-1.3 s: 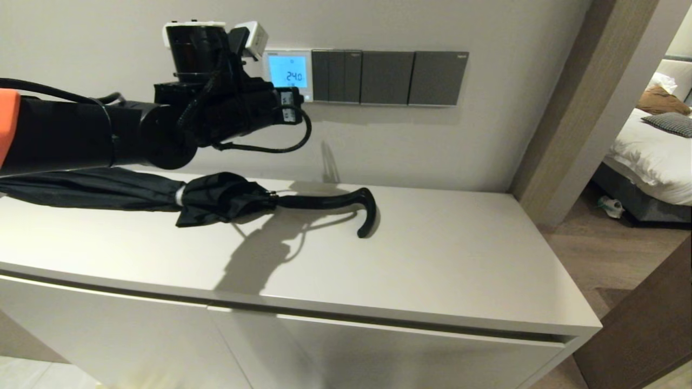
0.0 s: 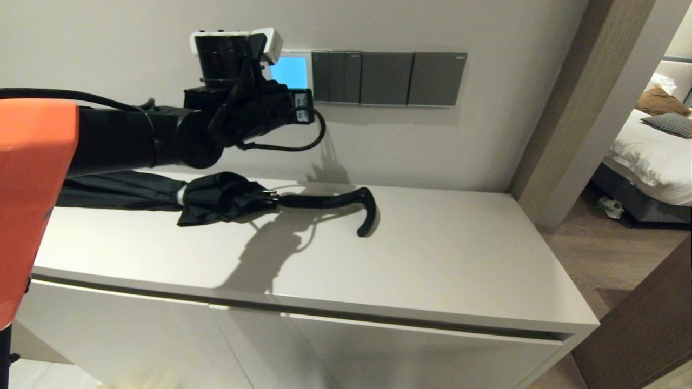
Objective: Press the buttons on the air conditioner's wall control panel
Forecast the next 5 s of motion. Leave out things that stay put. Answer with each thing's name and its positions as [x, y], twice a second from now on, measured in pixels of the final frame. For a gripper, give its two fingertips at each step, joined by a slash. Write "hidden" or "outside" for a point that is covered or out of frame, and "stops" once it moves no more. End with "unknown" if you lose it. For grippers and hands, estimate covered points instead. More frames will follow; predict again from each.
left gripper: [302, 97]/[305, 98] [299, 98]/[302, 100] [294, 84]/[297, 86] [203, 87]/[207, 90] [47, 148]/[51, 153] outside outside outside outside outside outside

